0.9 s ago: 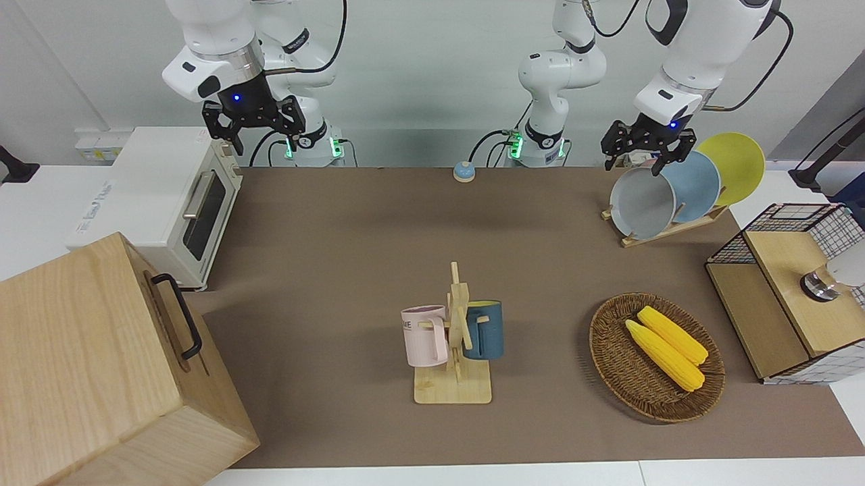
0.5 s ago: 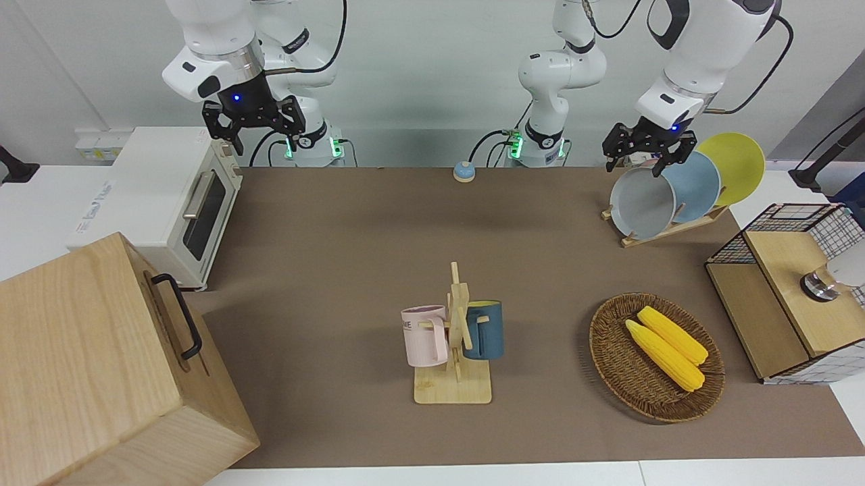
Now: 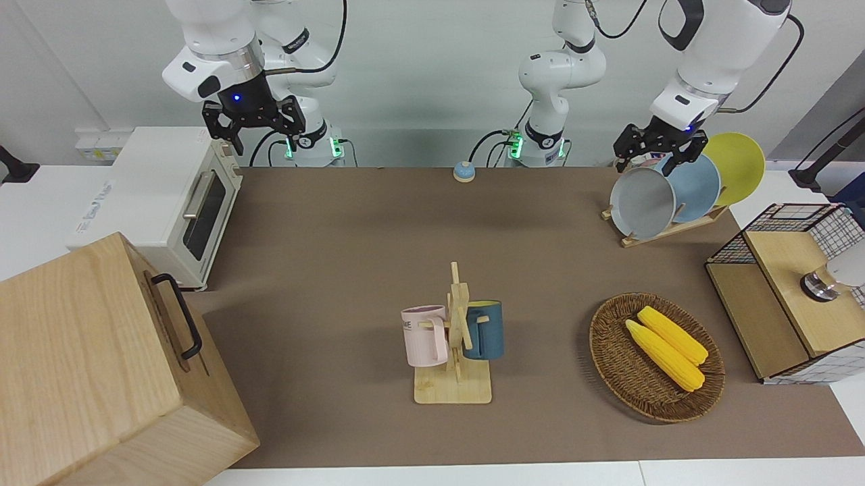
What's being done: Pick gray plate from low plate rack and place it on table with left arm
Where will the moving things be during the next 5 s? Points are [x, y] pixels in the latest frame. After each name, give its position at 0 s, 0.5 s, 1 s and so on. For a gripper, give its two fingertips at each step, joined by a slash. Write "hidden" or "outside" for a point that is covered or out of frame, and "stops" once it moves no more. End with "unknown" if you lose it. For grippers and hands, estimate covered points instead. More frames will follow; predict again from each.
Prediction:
gray plate: [642, 203] [642, 203] [642, 203] [642, 203] [642, 203] [642, 203] [641, 203] [642, 202] [651, 196] [653, 187] [622, 189]
robot's left gripper: [622, 170]/[664, 172] [653, 167]/[694, 166] [669, 157]/[707, 154] [655, 170]/[691, 168] [644, 183]/[679, 181] [645, 188]/[671, 187] [655, 189]/[659, 189] [655, 190]/[660, 190] [665, 186]/[670, 185] [667, 171]/[672, 171] [638, 173]/[643, 173]

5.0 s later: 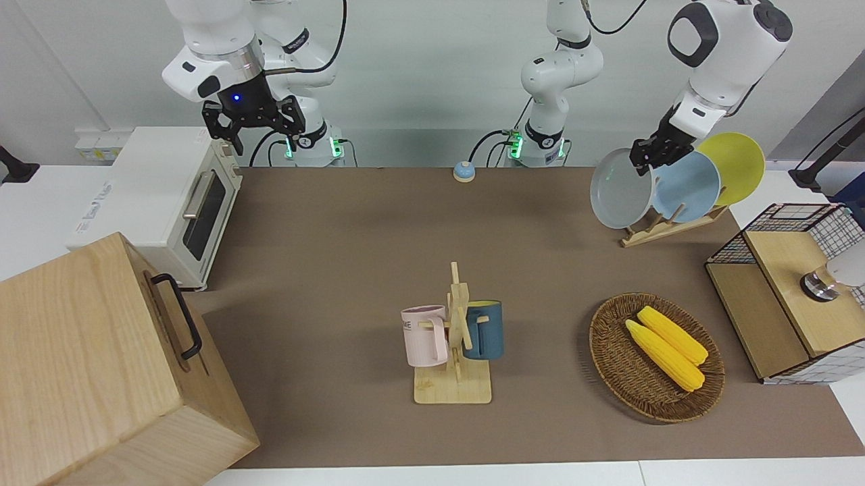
gray plate: [622, 189] [581, 192] [568, 198] [556, 205] [551, 211] [545, 217] [539, 221] [533, 221] [529, 224] stops
robot's left gripper: [638, 173]/[643, 173] [599, 178]/[603, 178] [577, 190]/[581, 190] [574, 194]/[577, 195] [566, 202]/[569, 203] [565, 208]/[568, 209] [560, 214]/[563, 215] [554, 216]/[561, 217] [544, 215]/[569, 219] [553, 219]/[581, 223] [577, 213]/[611, 217]

